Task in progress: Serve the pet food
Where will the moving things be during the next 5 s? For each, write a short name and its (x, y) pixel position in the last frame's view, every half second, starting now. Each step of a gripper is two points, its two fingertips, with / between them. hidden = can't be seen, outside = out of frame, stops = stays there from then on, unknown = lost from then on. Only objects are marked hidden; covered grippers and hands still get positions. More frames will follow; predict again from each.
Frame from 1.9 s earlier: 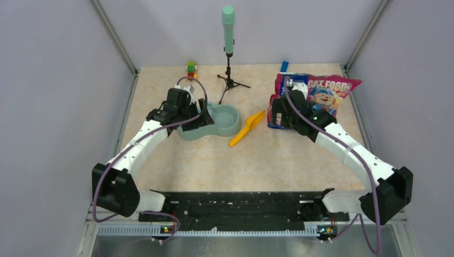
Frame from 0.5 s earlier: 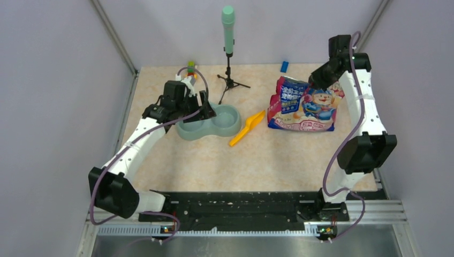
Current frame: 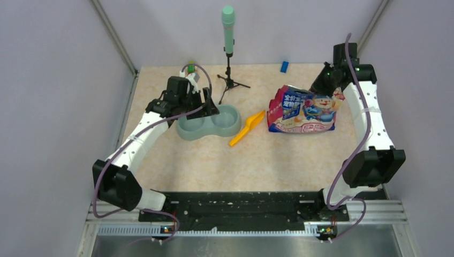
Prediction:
colourful pet food bag: (303, 110) (292, 125) (287, 128) (284, 129) (284, 129) (284, 128) (286, 125) (294, 116) stops
robot's left gripper: (205, 114)/(219, 112) (229, 86)/(241, 84) (254, 92)/(265, 91) (269, 95)/(279, 97) (273, 103)/(283, 106) (282, 93)/(296, 96) (288, 93)/(288, 93) (285, 82)/(285, 82) (270, 86)/(274, 85) (264, 80)/(276, 78) (281, 88)/(290, 88)
robot's right gripper: (310, 91)/(310, 91) (297, 103)/(297, 103) (298, 84)/(315, 87) (295, 95)/(304, 100) (296, 100)/(296, 100) (295, 99)/(295, 99) (299, 101)/(299, 101) (327, 85)/(327, 85) (309, 86)/(309, 86) (305, 83)/(305, 83) (305, 86)/(305, 86)

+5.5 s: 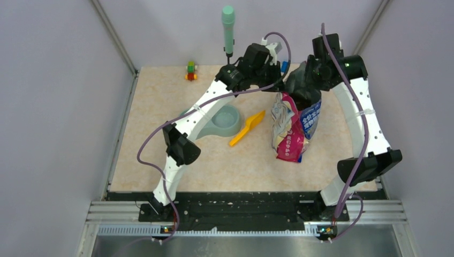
colourful pet food bag: (296, 114) (297, 114) (301, 113) (320, 112) (306, 114) (304, 117) stops
orange plastic scoop: (248, 127) (248, 127) (248, 127) (248, 127) (248, 127) (248, 127) (248, 127) (248, 127) (249, 127) (250, 127) (258, 125)
robot's left gripper: (283, 89)/(284, 89) (283, 90)/(283, 90) (286, 90)/(286, 90) (292, 97)/(292, 97) (259, 100)/(266, 101) (240, 113)/(246, 115) (235, 126)/(242, 128) (231, 131)/(244, 138) (231, 142)/(240, 146) (239, 144)/(242, 145) (247, 144)/(249, 144)
robot's right gripper: (306, 85)/(315, 87) (316, 91)/(332, 93) (334, 94)/(334, 94) (332, 83)/(332, 83) (297, 92)/(297, 92) (290, 99)/(290, 99) (297, 104)/(297, 104) (298, 101)/(298, 101) stops

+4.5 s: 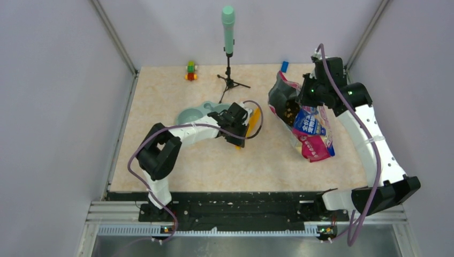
orange plastic scoop: (250, 127) (258, 125) (256, 130) (258, 134) (258, 134) (258, 133) (258, 132) (257, 132) (252, 132) (250, 130) (267, 136)
robot's left gripper: (239, 144)/(242, 145) (247, 145)/(249, 145) (248, 151)/(250, 150) (240, 150)/(249, 149) (245, 142)/(256, 146) (245, 145)/(255, 150) (253, 146)/(262, 151) (252, 147)/(259, 151) (249, 147)/(253, 149) (247, 146)/(250, 147) (258, 153)/(261, 153)

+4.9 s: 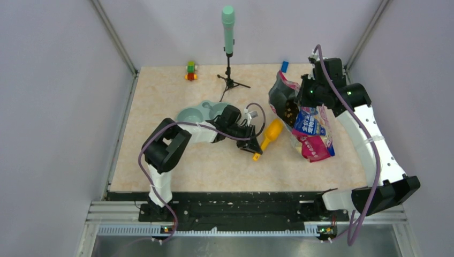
orange plastic scoop: (269, 137) (261, 133) (260, 133) (259, 133) (258, 133) (257, 133) (256, 132) (258, 132) (252, 132) (236, 127) (241, 132)
robot's left gripper: (259, 152)/(262, 152) (254, 153)/(258, 152) (244, 150)/(252, 150) (242, 145)/(254, 150) (243, 146)/(260, 151) (242, 157)/(259, 162) (249, 155)/(261, 159) (251, 153)/(261, 155) (252, 152)/(257, 152) (228, 150)/(234, 151) (223, 153)/(228, 156)
robot's right gripper: (295, 101)/(295, 101) (295, 101)/(295, 101) (295, 101)/(295, 101) (295, 101)/(295, 101) (298, 102)/(298, 102) (305, 107)/(305, 107) (303, 110)/(303, 110) stops

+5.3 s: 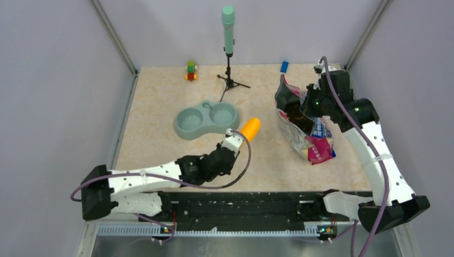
orange plastic scoop: (244, 136) (253, 136) (255, 131) (256, 131) (258, 131) (258, 131) (258, 131) (257, 130) (252, 126) (242, 122) (234, 125)
robot's left gripper: (230, 156)/(234, 159) (238, 152)/(242, 155) (240, 146)/(244, 149) (237, 140)/(248, 148) (230, 144)/(242, 153) (235, 146)/(250, 156) (234, 139)/(248, 148) (242, 138)/(251, 145) (243, 139)/(247, 142) (229, 122)/(234, 124) (225, 136)/(230, 138)
robot's right gripper: (301, 108)/(301, 108) (301, 111)/(301, 111) (301, 113)/(301, 113) (302, 114)/(302, 114) (301, 114)/(301, 114) (300, 115)/(300, 115) (299, 116)/(299, 116) (296, 117)/(296, 117) (296, 117)/(296, 117) (297, 114)/(297, 114) (298, 112)/(298, 112)

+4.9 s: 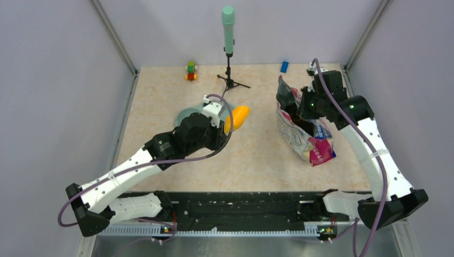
colourful pet food bag: (305, 124) (302, 126) (298, 128) (292, 132) (284, 139) (277, 145) (281, 146) (284, 144) (283, 143) (289, 139) (298, 132)
orange plastic scoop: (231, 124) (246, 122) (260, 119) (266, 122) (253, 138) (240, 154) (252, 152) (256, 150) (249, 144) (258, 138) (274, 130)
robot's left gripper: (222, 135)/(227, 137) (241, 116)/(246, 119) (260, 119)/(264, 122) (250, 131)/(254, 134) (239, 147)/(243, 150) (228, 164)/(231, 167) (241, 165)/(245, 167) (245, 170)/(249, 171) (235, 157)/(239, 159) (233, 162)/(237, 164) (259, 148)/(263, 150)
robot's right gripper: (298, 112)/(298, 112) (299, 109)/(299, 109) (301, 108)/(301, 108) (298, 109)/(298, 109) (271, 119)/(271, 119) (256, 135)/(256, 135) (266, 135)/(266, 135) (274, 133)/(274, 133) (268, 132)/(268, 132) (279, 122)/(279, 122) (308, 100)/(308, 100)

